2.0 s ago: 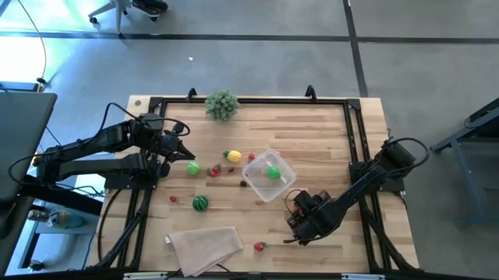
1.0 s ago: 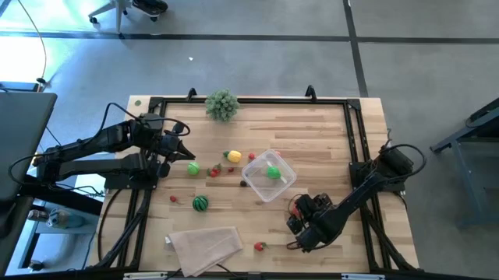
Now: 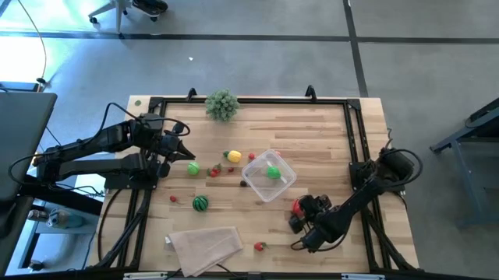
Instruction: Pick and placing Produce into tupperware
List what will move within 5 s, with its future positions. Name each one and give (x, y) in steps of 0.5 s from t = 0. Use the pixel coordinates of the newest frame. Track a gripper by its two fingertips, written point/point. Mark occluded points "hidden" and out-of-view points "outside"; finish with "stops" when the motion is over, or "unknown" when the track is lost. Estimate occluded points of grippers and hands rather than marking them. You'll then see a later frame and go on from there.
round red toy fruit: (299, 208) (298, 207) (298, 207) hidden hidden hidden hidden hidden hidden hidden (265, 177)
robot's right gripper: (291, 212)/(305, 202) (291, 211)/(302, 202) (292, 210)/(301, 203) (291, 211)/(300, 203) (282, 198)/(292, 188) (260, 169)/(268, 158) (260, 180)/(266, 171) (261, 182)/(266, 172) (259, 184)/(265, 172) (258, 181)/(266, 165) (269, 145)/(284, 139)

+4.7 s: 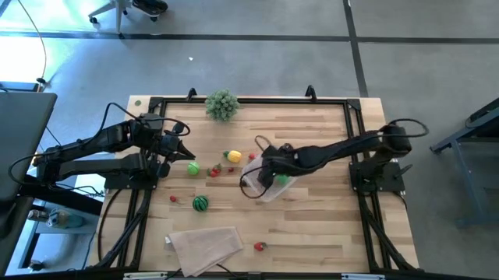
clear plastic container: (269, 176) (269, 176) (269, 177) (268, 182) (268, 186) stops
green toy fruit: (281, 177) (281, 177) (281, 177) (280, 183) (279, 187) stops
round red toy fruit: hidden (265, 177) (265, 178) (264, 183) (263, 187) stops
robot's right gripper: (259, 171)/(271, 158) (272, 140)/(288, 136) (269, 149)/(284, 146) (270, 157)/(285, 154) (268, 159)/(284, 156) (268, 156)/(283, 152) (269, 157)/(282, 151) (270, 158)/(282, 153) (269, 156)/(279, 155) (271, 157)/(279, 156) (274, 156)/(279, 155)

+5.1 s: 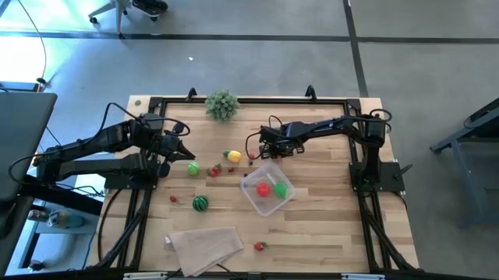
clear plastic container: (267, 189) (267, 189) (267, 189) (267, 189) (267, 189) (268, 188) (270, 187) (270, 187) (270, 184) (272, 177) (274, 170)
green toy fruit: (280, 190) (280, 190) (280, 190) (280, 190) (280, 190) (281, 189) (282, 188) (282, 188) (282, 184) (284, 179) (286, 174)
round red toy fruit: (264, 190) (264, 190) (264, 190) (264, 190) (264, 190) (264, 190) (264, 191) (264, 191) (264, 187) (265, 180) (267, 172)
robot's right gripper: (274, 156)/(279, 155) (275, 152)/(280, 151) (269, 143)/(274, 140) (268, 173)/(273, 170) (270, 182)/(274, 178) (269, 182)/(273, 178) (267, 182)/(275, 175) (263, 176)/(271, 168) (263, 169)/(271, 161) (268, 161)/(276, 154) (272, 155)/(281, 148)

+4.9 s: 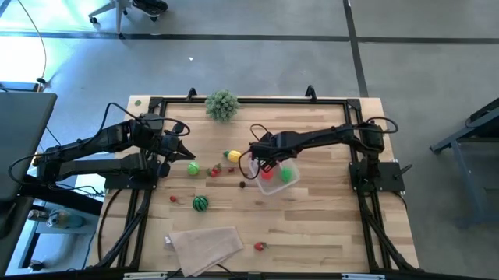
robot's right gripper: (272, 156)/(280, 149) (271, 155)/(280, 148) (264, 178)/(274, 171) (261, 202)/(270, 194) (255, 235)/(252, 220) (259, 248)/(257, 234) (262, 251)/(260, 237) (261, 254)/(258, 241) (259, 255)/(257, 241) stops

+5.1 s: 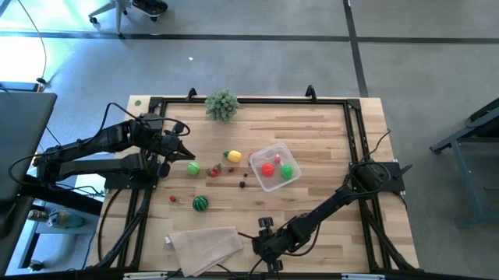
robot's right gripper: (259, 253)/(258, 245) (258, 246)/(257, 238) (264, 196)/(266, 187) (275, 155)/(277, 148) (273, 167)/(275, 160) (274, 172)/(276, 165) (275, 172)/(276, 166) stops

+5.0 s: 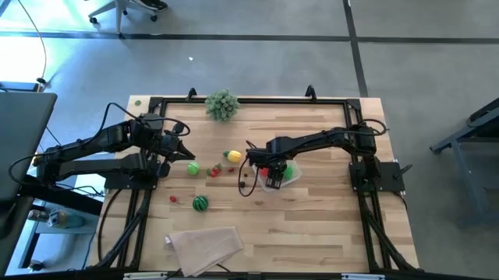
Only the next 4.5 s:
robot's left gripper: (195, 158)/(195, 159) (195, 158)/(195, 159) (195, 158)/(195, 159) (195, 158)/(195, 159) (195, 158)/(195, 159) (195, 158)/(195, 159) (195, 158)/(195, 159) (195, 158)/(195, 159) (195, 158)/(195, 159) (202, 147)/(202, 148)
robot's right gripper: (275, 176)/(277, 170) (275, 176)/(277, 169) (276, 171)/(278, 161) (285, 148)/(288, 139) (304, 158)/(306, 152) (301, 156)/(302, 152) (309, 151)/(309, 149) (315, 150)/(315, 148) stops

